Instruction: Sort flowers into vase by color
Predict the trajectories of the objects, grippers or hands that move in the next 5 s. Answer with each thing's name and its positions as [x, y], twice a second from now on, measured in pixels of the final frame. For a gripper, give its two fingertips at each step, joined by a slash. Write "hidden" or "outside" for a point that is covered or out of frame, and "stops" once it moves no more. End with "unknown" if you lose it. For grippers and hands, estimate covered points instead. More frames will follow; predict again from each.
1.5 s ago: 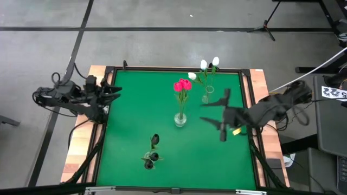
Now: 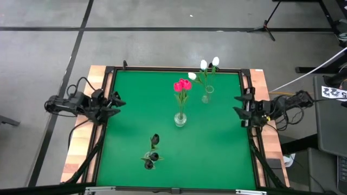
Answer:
robot's left gripper: [125, 104]/[120, 111] [129, 101]/[125, 108] [132, 98]/[132, 104] [128, 93]/[131, 97] stops
robot's right gripper: [231, 109]/[232, 99] [234, 107]/[235, 98] [221, 115]/[222, 107] [219, 111]/[221, 104] stops

